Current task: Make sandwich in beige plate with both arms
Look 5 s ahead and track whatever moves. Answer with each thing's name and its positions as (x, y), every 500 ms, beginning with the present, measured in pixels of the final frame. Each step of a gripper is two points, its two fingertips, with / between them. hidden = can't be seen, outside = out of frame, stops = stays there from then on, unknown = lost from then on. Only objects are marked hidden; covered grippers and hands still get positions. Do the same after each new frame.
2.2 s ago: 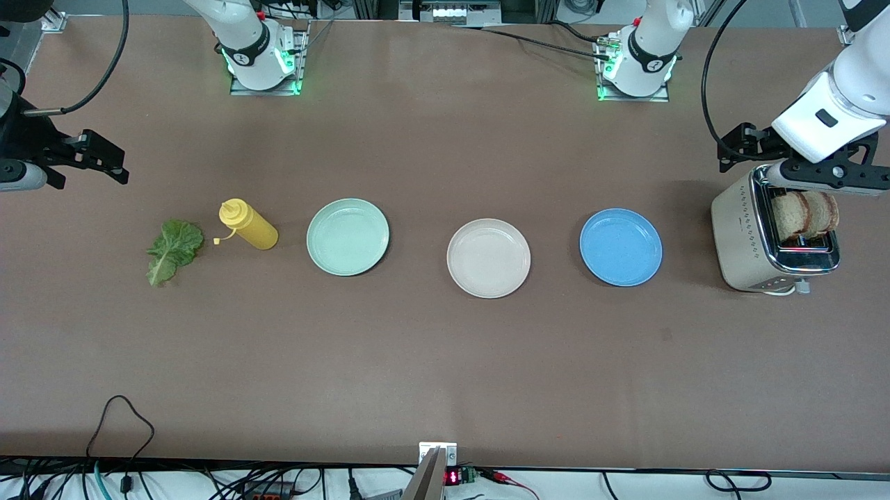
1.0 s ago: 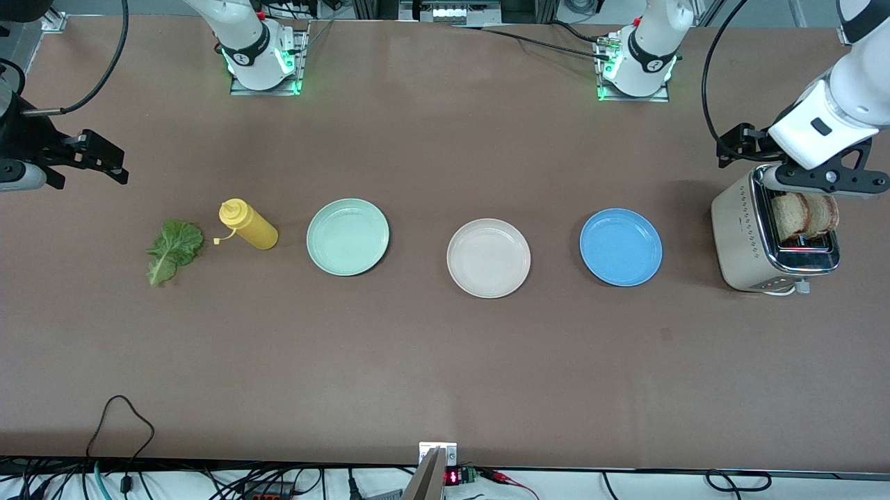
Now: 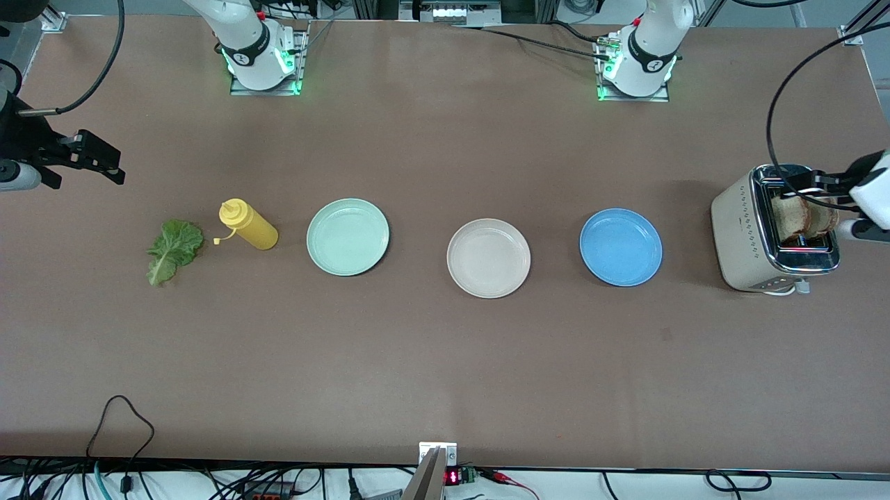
slice of bread: (790, 218) (790, 218) (790, 218) (790, 218) (789, 217) (794, 209) (787, 192) (713, 176) (592, 197) (509, 231) (478, 245)
robot's left gripper: (785, 195)/(838, 200) (785, 214)/(833, 220) (779, 211)/(823, 216) (776, 212)/(814, 217) (784, 211)/(804, 214) (794, 202)/(798, 202) (818, 178)/(822, 179) (735, 160)/(738, 162) (585, 194)/(587, 196) (502, 234)/(504, 235) (492, 240)/(493, 241)

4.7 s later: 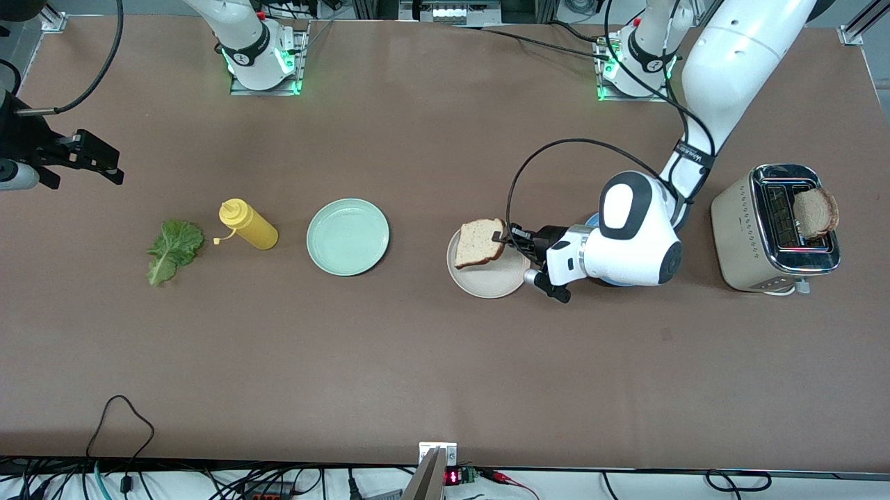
robot's left gripper: (494, 237)/(496, 238) (492, 240)/(493, 241) (495, 239)/(496, 240) (502, 237)/(515, 250) (542, 229)/(567, 253) (626, 225)/(663, 255) (719, 197)/(773, 226) (739, 206)/(798, 219) (736, 176)/(794, 187) (737, 171)/(795, 181) (731, 169)/(789, 180)
robot's right gripper: (60, 184)/(118, 180) (60, 184)/(119, 180) (67, 189)/(125, 185) (86, 198)/(141, 189) (99, 201)/(151, 186) (118, 209)/(157, 183) (150, 223)/(173, 188) (168, 228)/(184, 189) (195, 242)/(205, 203) (225, 239)/(233, 203) (235, 236)/(243, 201)

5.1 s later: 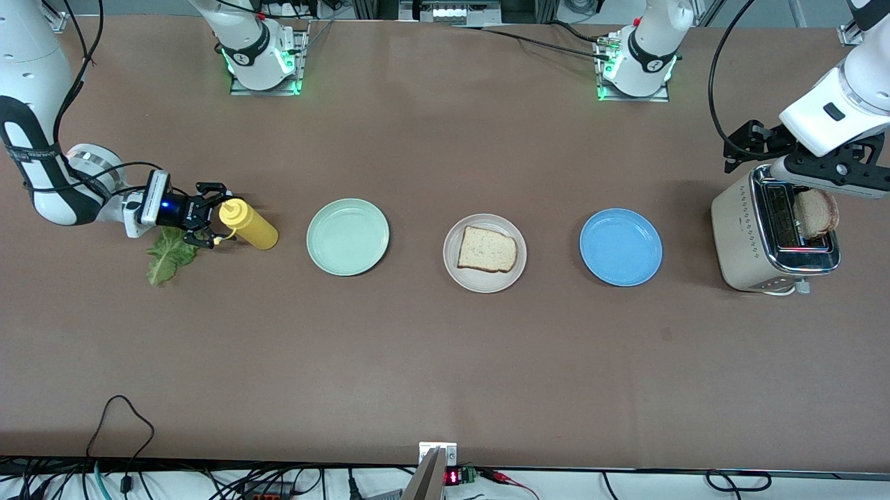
yellow mustard bottle: (249, 225) (249, 225) (250, 229) (251, 232) (259, 241) (291, 268) (322, 294) (374, 293) (400, 281) (411, 272) (422, 260)
robot's right gripper: (235, 236)/(243, 201) (243, 242)/(250, 207) (254, 244)/(261, 209) (264, 239)/(269, 216) (271, 250)/(273, 234) (296, 288)/(297, 271) (331, 306)/(334, 288) (371, 306)/(376, 289) (407, 296)/(411, 280) (421, 288)/(424, 273) (424, 277)/(426, 262)

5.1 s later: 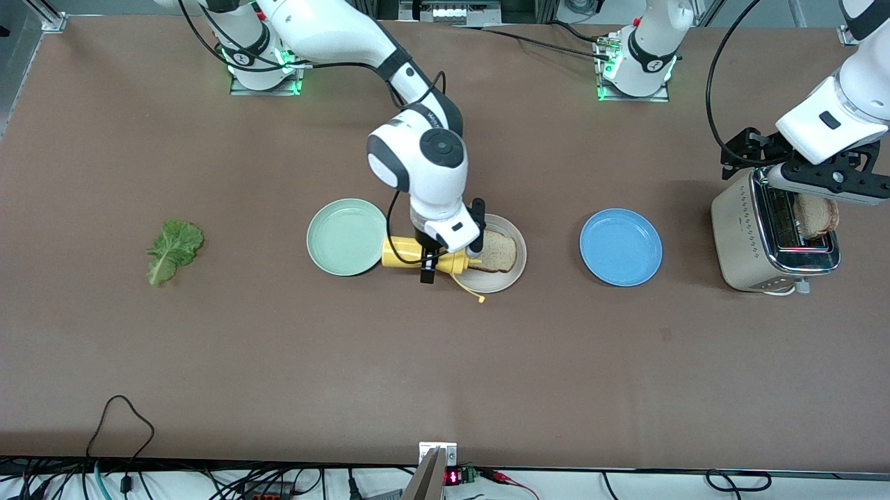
yellow mustard bottle: (424, 257) (426, 250) (430, 247) (422, 253) (380, 274) (316, 287) (251, 265) (243, 240) (251, 232) stops
robot's right gripper: (426, 275)/(428, 260) (424, 270)/(424, 256) (429, 267)/(427, 254) (427, 272)/(426, 259) (387, 293)/(391, 276) (316, 300)/(320, 280) (275, 280)/(276, 261) (265, 250)/(267, 233) (270, 238)/(272, 223) (270, 239)/(272, 222) (258, 252)/(263, 217)

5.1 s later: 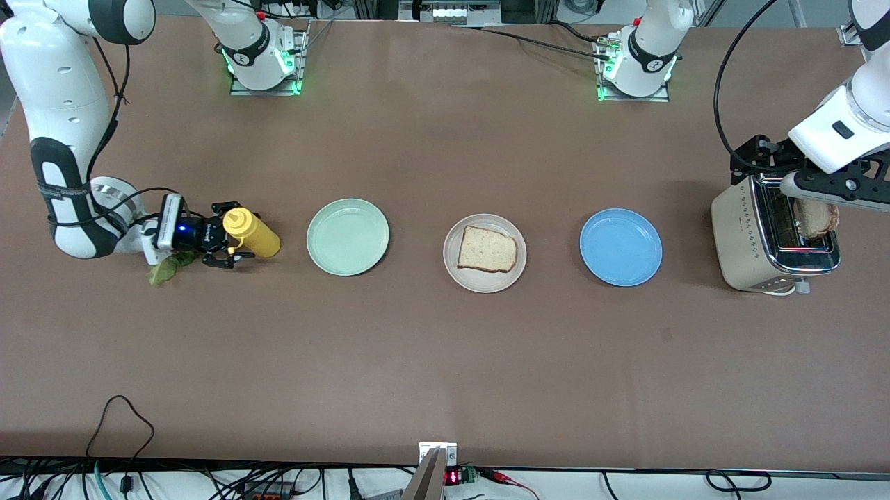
robot's right gripper: (254, 253)/(258, 217) (217, 247)/(222, 211) (159, 251)/(162, 210) (139, 260)/(148, 217) (106, 265)/(132, 230) (113, 251)/(151, 243) (126, 251)/(163, 258) (132, 258)/(168, 266) (131, 264)/(167, 270) (140, 268)/(164, 271) (150, 272)/(152, 272)

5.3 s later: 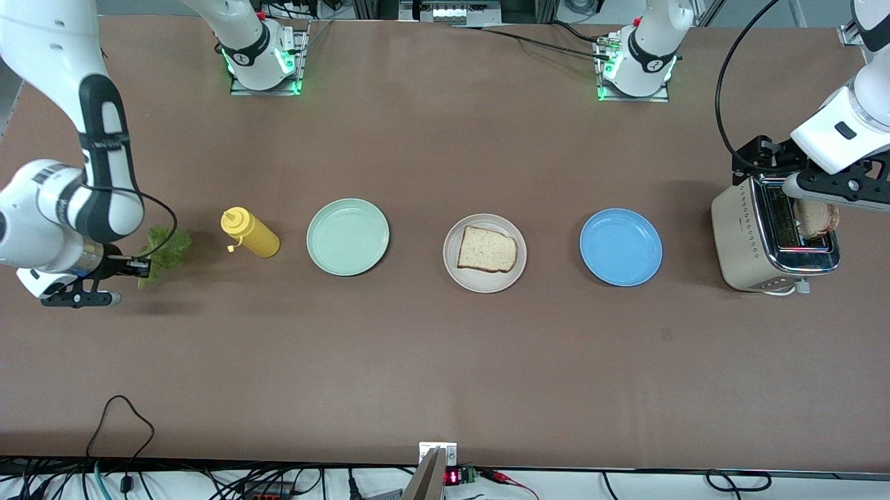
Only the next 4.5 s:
green lettuce leaf: (164, 253) (151, 230) (166, 211) (241, 204) (351, 202) (416, 239) (450, 253) (470, 256) (477, 256) (481, 256)
robot's right gripper: (142, 273)/(143, 273) (137, 251)/(139, 250) (159, 231)/(160, 230) (254, 215)/(255, 214) (362, 217)/(363, 216) (434, 243)/(435, 241) (472, 260)/(473, 259) (486, 261)/(487, 259) (495, 260)/(496, 259) (500, 269)/(513, 251)

